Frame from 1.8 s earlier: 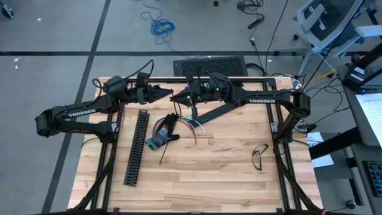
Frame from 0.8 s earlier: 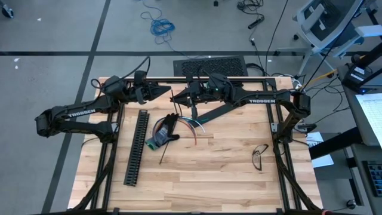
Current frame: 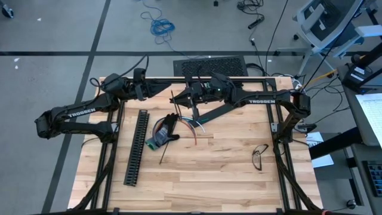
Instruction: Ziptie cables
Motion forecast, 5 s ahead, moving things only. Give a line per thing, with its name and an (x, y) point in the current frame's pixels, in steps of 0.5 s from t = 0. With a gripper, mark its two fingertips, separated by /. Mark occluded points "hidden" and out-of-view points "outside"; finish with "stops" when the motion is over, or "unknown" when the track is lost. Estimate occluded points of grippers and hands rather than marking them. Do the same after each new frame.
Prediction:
black zip tie with loop: (177, 107) (177, 107) (177, 107) (179, 105) (179, 103) (179, 102) (180, 100) (179, 101) (176, 98) stops
robot's left gripper: (170, 83)/(168, 85) (172, 86)/(168, 86) (175, 86)/(171, 86) (175, 87)/(171, 87) (175, 85)/(171, 86) (174, 84)/(172, 85) (173, 84)/(173, 84) (173, 83)/(173, 83) (169, 75)/(169, 75) (158, 64)/(158, 64) (151, 59)/(151, 59)
robot's right gripper: (170, 101)/(170, 101) (171, 98)/(171, 98) (171, 98)/(171, 98) (171, 95)/(171, 95) (172, 92)/(172, 92) (172, 92)/(172, 92) (172, 91)/(172, 91) (172, 93)/(172, 93) (174, 99)/(174, 99) (176, 103)/(176, 103) (176, 103)/(176, 103)

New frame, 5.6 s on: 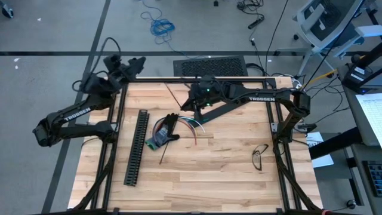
black zip tie with loop: (176, 100) (190, 117) (204, 134) (218, 150) stops
robot's left gripper: (145, 58)/(142, 60) (140, 61)/(135, 65) (142, 61)/(137, 65) (144, 62)/(139, 65) (155, 70)/(154, 73) (154, 103)/(157, 106) (151, 129)/(154, 131) (152, 131)/(155, 135) (156, 135)/(159, 138) (151, 144)/(155, 145) (159, 137)/(164, 137)
robot's right gripper: (181, 108)/(181, 108) (217, 129)/(217, 129) (224, 155)/(224, 155) (231, 163)/(232, 159) (244, 153)/(244, 143) (201, 123)/(205, 117) (195, 120)/(198, 114) stops

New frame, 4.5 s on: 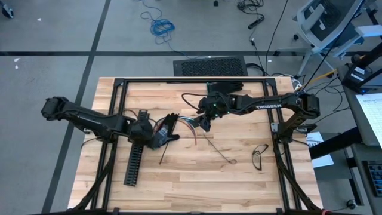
straight black zip tie: (167, 145) (168, 143) (169, 143) (172, 143) (175, 143) (175, 143) (171, 140) (176, 138) (174, 131) (162, 111) (160, 102)
multicoloured cable bundle: (176, 127) (176, 127) (176, 126) (177, 125) (179, 124) (182, 123) (182, 122) (185, 122) (175, 109) (160, 88) (170, 109)
grey and black work glove: (163, 132) (164, 131) (165, 131) (167, 131) (170, 131) (169, 132) (164, 131) (163, 130) (160, 128) (156, 125) (156, 125)
flat black duct cover: (220, 111) (220, 111) (220, 111) (221, 111) (223, 111) (227, 111) (227, 111) (230, 113) (233, 115) stops
robot's left gripper: (151, 144)/(155, 145) (159, 137)/(164, 137) (158, 137)/(163, 136) (157, 138)/(162, 137) (161, 137)/(162, 137) (164, 132)/(164, 132) (158, 121)/(160, 120) (173, 127)/(173, 127) (165, 103)/(165, 103) (148, 76)/(148, 76) (162, 110)/(162, 110)
robot's right gripper: (194, 121)/(196, 114) (194, 121)/(196, 114) (193, 121)/(195, 114) (191, 120)/(193, 113) (186, 115)/(188, 109) (183, 115)/(184, 107) (182, 116)/(183, 109) (186, 117)/(187, 110) (206, 133)/(209, 126) (203, 140)/(207, 133) (211, 143)/(216, 135)

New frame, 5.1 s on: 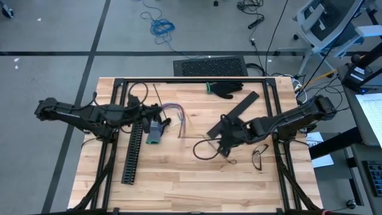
black zip tie with loop: (220, 152) (220, 152) (220, 152) (220, 152) (220, 152) (220, 152) (219, 153) (205, 156) (200, 158) stops
multicoloured cable bundle: (173, 115) (158, 96) (161, 97) (160, 97) (163, 99) (162, 99) (163, 100) (162, 100) (165, 104) (168, 112) (169, 122)
robot's left gripper: (161, 108)/(161, 108) (151, 90)/(151, 90) (150, 90)/(150, 90) (151, 90)/(151, 90) (152, 91)/(152, 91) (152, 91)/(152, 91) (154, 94)/(154, 94) (154, 94)/(154, 94) (154, 95)/(154, 95) (157, 117)/(157, 117) (159, 139)/(159, 139)
robot's right gripper: (218, 141)/(223, 133) (230, 155)/(234, 149) (235, 166)/(239, 160) (230, 159)/(233, 153) (230, 156)/(233, 152) (230, 154)/(230, 154) (228, 159)/(228, 159) (217, 162)/(217, 162) (208, 161)/(208, 161) (213, 160)/(213, 160) (216, 158)/(216, 158)

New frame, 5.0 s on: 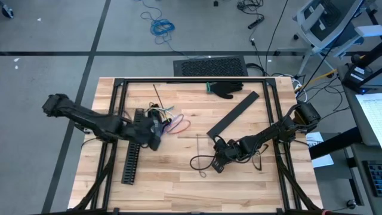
straight black zip tie: (160, 102) (167, 101) stops
multicoloured cable bundle: (169, 122) (166, 127) (165, 128) (164, 128) (164, 128) (163, 128) (167, 121) (179, 102) (219, 82) (227, 108) (245, 108)
robot's left gripper: (159, 138)/(159, 138) (171, 137)/(173, 141) (157, 96)/(162, 102) (123, 78)/(127, 82) (123, 78)/(127, 83) (123, 78)/(127, 83) (123, 78)/(127, 84) (123, 78)/(127, 83) stops
robot's right gripper: (216, 158)/(216, 158) (219, 157)/(219, 157) (202, 159)/(204, 154) (172, 154)/(175, 145) (168, 155)/(171, 146) (170, 150)/(171, 147) (169, 150)/(170, 149) (188, 105)/(188, 104) (230, 79)/(230, 78) (240, 113)/(241, 112) (260, 107)/(261, 106)

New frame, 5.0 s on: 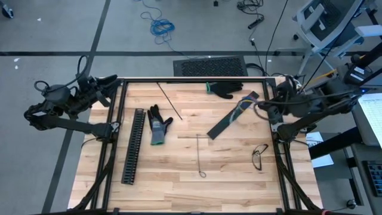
multicoloured cable bundle: (247, 107) (249, 110) (227, 131) (218, 140) (215, 143) stops
robot's left gripper: (121, 77)/(125, 81) (121, 77)/(125, 81) (123, 78)/(126, 82) (123, 78)/(126, 83) (123, 78)/(126, 83) (125, 80)/(127, 85) (129, 87)/(134, 92) (174, 139)/(173, 147) (188, 163)/(184, 171) (202, 168)/(198, 176) (201, 160)/(197, 167)
robot's right gripper: (261, 107)/(261, 106) (261, 109)/(261, 108) (232, 152)/(233, 151) (213, 170)/(214, 170) (210, 170)/(212, 169) (215, 168)/(218, 166) (207, 154)/(214, 151) (218, 127)/(224, 123) (231, 122)/(237, 119) stops

